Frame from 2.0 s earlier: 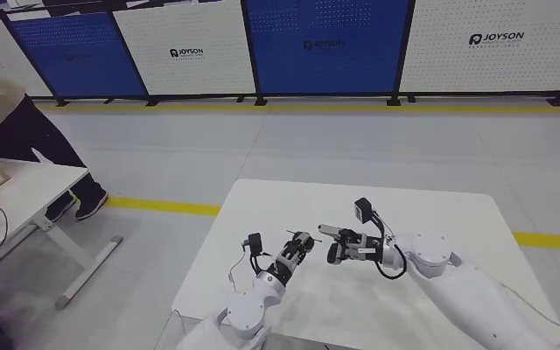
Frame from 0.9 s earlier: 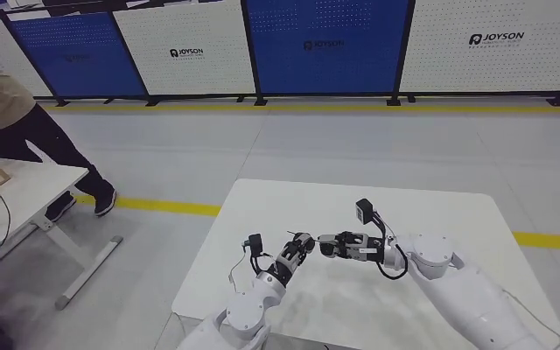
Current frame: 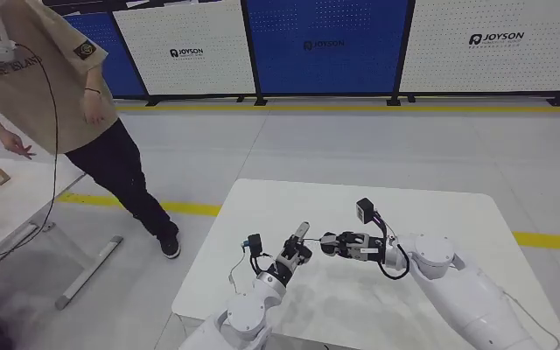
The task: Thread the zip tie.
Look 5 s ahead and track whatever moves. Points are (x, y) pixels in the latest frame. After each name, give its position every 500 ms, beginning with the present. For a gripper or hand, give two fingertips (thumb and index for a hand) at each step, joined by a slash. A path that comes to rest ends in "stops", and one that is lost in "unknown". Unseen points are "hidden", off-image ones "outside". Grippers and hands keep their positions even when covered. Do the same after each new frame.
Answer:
human hand on the right: (86, 119)/(93, 124) (115, 182)/(120, 185) outside outside outside outside outside outside outside outside outside
robot's left gripper: (304, 247)/(306, 221) (302, 246)/(305, 220) (304, 247)/(308, 222) (306, 241)/(308, 222) (310, 233)/(311, 230) (313, 240)/(315, 234) (313, 237)/(313, 236) (311, 240)/(314, 231) (313, 236)/(313, 236) (313, 236)/(313, 236) (302, 228)/(302, 228)
robot's right gripper: (319, 240)/(319, 240) (324, 244)/(324, 244) (324, 244)/(324, 244) (324, 244)/(324, 244) (324, 244)/(324, 244) (324, 244)/(324, 244) (324, 244)/(324, 244) (324, 244)/(324, 244) (324, 244)/(324, 244) (324, 238)/(325, 246) (350, 223)/(345, 255)

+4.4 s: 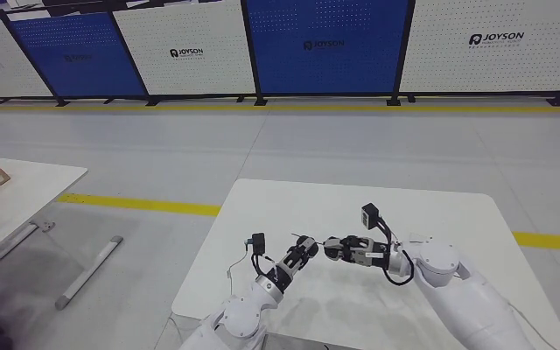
black zip tie: (309, 240) (305, 234) (301, 228) (297, 222) (297, 222) (299, 224) (302, 231) (305, 238) (301, 238) (296, 240) (286, 233)
robot's left gripper: (313, 237)/(313, 236) (304, 229)/(304, 229) (301, 227)/(301, 226) (301, 219)/(301, 219) (301, 219)/(301, 219) (295, 214)/(295, 214) (311, 232)/(311, 232) (307, 235)/(308, 234) (307, 237)/(307, 237) (296, 250)/(296, 250) (290, 224)/(290, 224)
robot's right gripper: (323, 243)/(323, 244) (350, 224)/(345, 254) stops

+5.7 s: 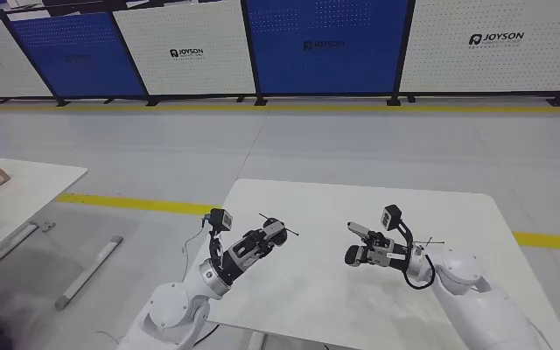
black zip tie: (279, 224) (269, 213) (277, 219) (284, 228) (288, 241) (287, 238) (285, 236) (281, 231) (274, 221) (266, 212) (284, 227)
robot's left gripper: (283, 221)/(283, 221) (273, 210)/(272, 209) (279, 212)/(278, 212) (293, 229)/(293, 229) (292, 239)/(292, 238) (291, 237)/(291, 237) (288, 239)/(288, 238) (282, 221)/(282, 221) (272, 215)/(272, 215) (270, 208)/(270, 208) (284, 218)/(284, 218)

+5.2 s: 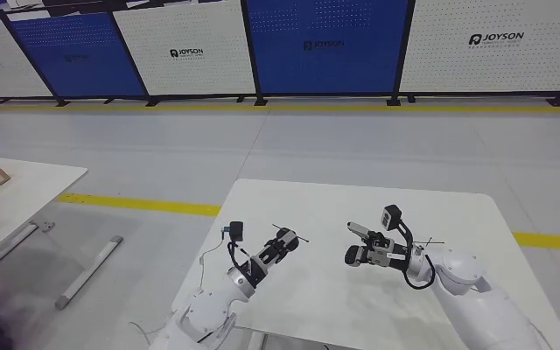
robot's right gripper: (350, 223)/(345, 255) (350, 223)/(345, 255) (356, 219)/(360, 246) (367, 216)/(388, 239) (366, 221)/(388, 241) (396, 213)/(430, 239) (398, 217)/(434, 241) (404, 226)/(450, 245) (398, 233)/(444, 249) (395, 236)/(441, 252) (400, 236)/(442, 251)

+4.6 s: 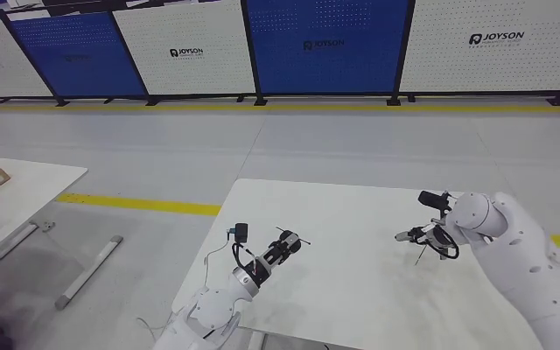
robot's right gripper: (395, 237)/(441, 253) (402, 238)/(441, 252) (408, 240)/(437, 253) (409, 245)/(428, 253) (409, 247)/(429, 256) (411, 249)/(426, 256) (412, 250)/(425, 256) (412, 251)/(425, 257) (419, 254)/(419, 254) (417, 251)/(418, 251) (419, 247)/(419, 247)

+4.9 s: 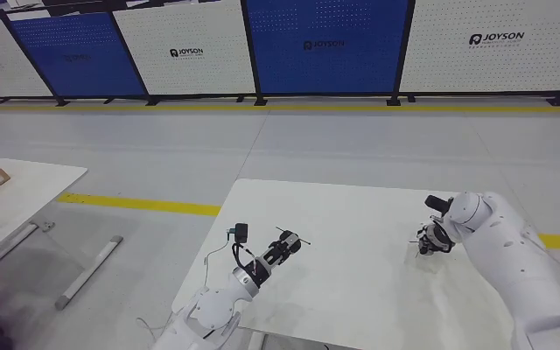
black zip tie: (293, 235) (293, 235) (293, 235) (293, 235) (293, 235) (293, 235) (293, 235) (297, 239) (305, 243) (312, 242) (313, 241)
black zip tie: (423, 244) (423, 243) (422, 240) (425, 235) (427, 232) (424, 234) (420, 241) stops
robot's left gripper: (297, 233)/(297, 233) (297, 233)/(297, 233) (297, 233)/(297, 233) (297, 233)/(297, 233) (297, 233)/(297, 233) (297, 233)/(297, 233) (297, 233)/(297, 233) (297, 233)/(297, 233) (318, 249)/(319, 248) (318, 243)/(318, 243) (317, 239)/(317, 239)
robot's right gripper: (419, 247)/(419, 248) (419, 246)/(420, 246) (418, 242)/(418, 242) (422, 236)/(423, 236) (421, 240)/(421, 240) (413, 239)/(414, 239) stops

